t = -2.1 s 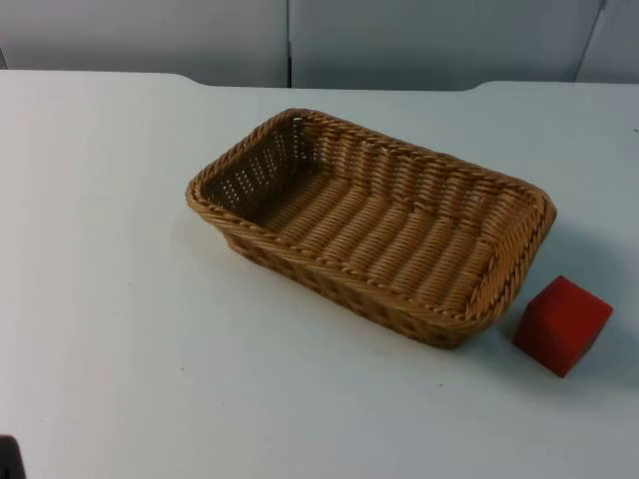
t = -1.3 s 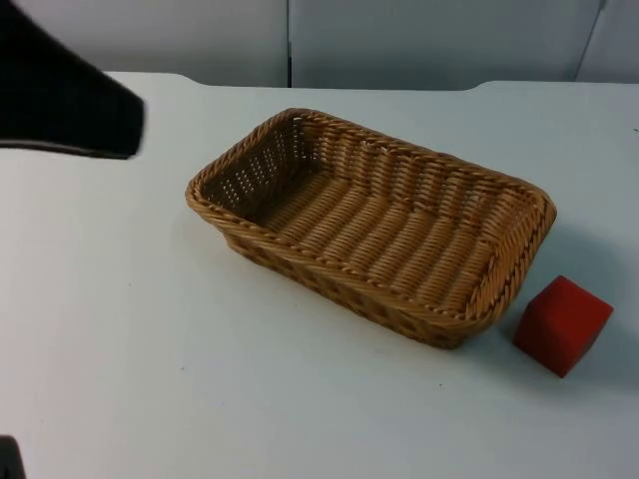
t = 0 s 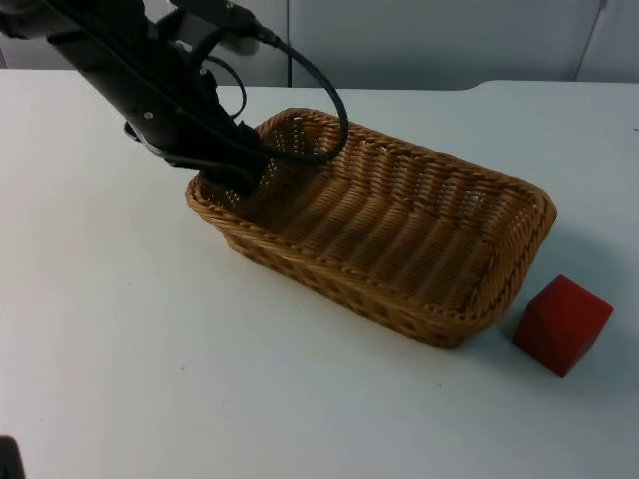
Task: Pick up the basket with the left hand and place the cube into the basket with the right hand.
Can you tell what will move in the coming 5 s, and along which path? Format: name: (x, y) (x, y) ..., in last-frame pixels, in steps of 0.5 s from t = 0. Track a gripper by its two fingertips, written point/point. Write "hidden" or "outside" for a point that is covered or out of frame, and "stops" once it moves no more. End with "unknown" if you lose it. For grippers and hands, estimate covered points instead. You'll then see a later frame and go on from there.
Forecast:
brown wicker basket: (371, 228) (372, 227) (283, 180) (254, 205) (262, 172) (270, 139) (266, 138) (266, 138) (264, 134) (262, 129) (261, 125)
robot's left gripper: (206, 163)/(252, 189) (221, 192)/(238, 200) (132, 155)/(146, 157) (92, 168)/(106, 169) (114, 147)/(128, 144) (88, 131)/(101, 127) (86, 132)/(99, 127) (86, 132)/(99, 127) (86, 132)/(99, 127) (84, 123)/(97, 119) (84, 122)/(97, 118)

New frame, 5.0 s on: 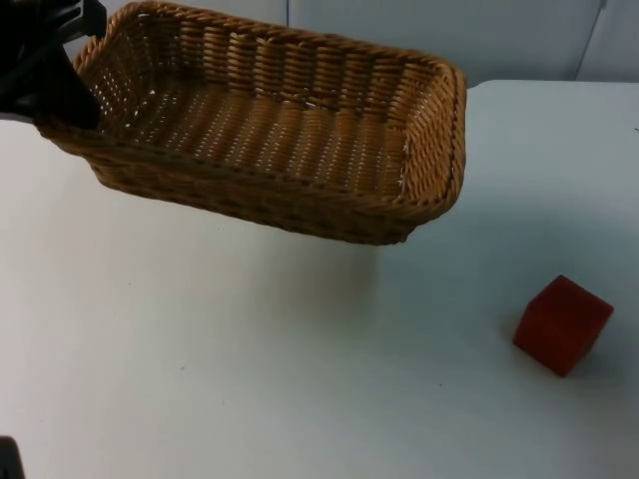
brown wicker basket: (261, 125) (261, 124) (260, 124) (260, 123) (259, 122) (254, 117) (250, 115) (249, 117) (247, 119) (256, 127) (279, 143)
red cube: (563, 325) (563, 325) (563, 325) (571, 314) (589, 202) (468, 25) (355, 72) (340, 96) (325, 120) (322, 138) (338, 145)
robot's left gripper: (84, 122)/(97, 118) (84, 122)/(97, 117) (84, 122)/(97, 117) (84, 121)/(96, 117) (83, 121)/(96, 116) (80, 114)/(93, 110) (78, 112)/(91, 108) (77, 111)/(90, 107) (77, 111)/(90, 107) (76, 108)/(89, 103) (114, 148)/(126, 142)
robot's right gripper: outside (626, 417)/outside (550, 334)/(596, 262) (524, 367)/(568, 304) (602, 204)/outside outside (296, 56)/(338, 51) outside outside outside outside

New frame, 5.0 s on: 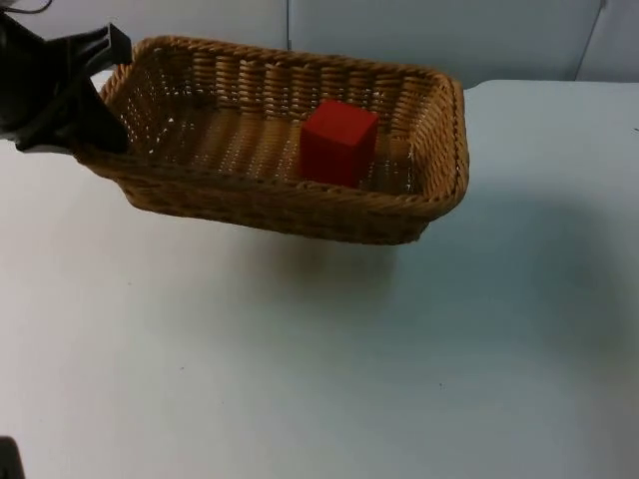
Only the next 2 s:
brown wicker basket: (279, 143) (298, 188) (294, 205) (283, 205) (282, 205)
red cube: (338, 145) (354, 191) (353, 210) (344, 212) (341, 213)
robot's left gripper: (114, 148)/(126, 142) (137, 219)/(148, 214) (131, 207)/(183, 192) outside outside

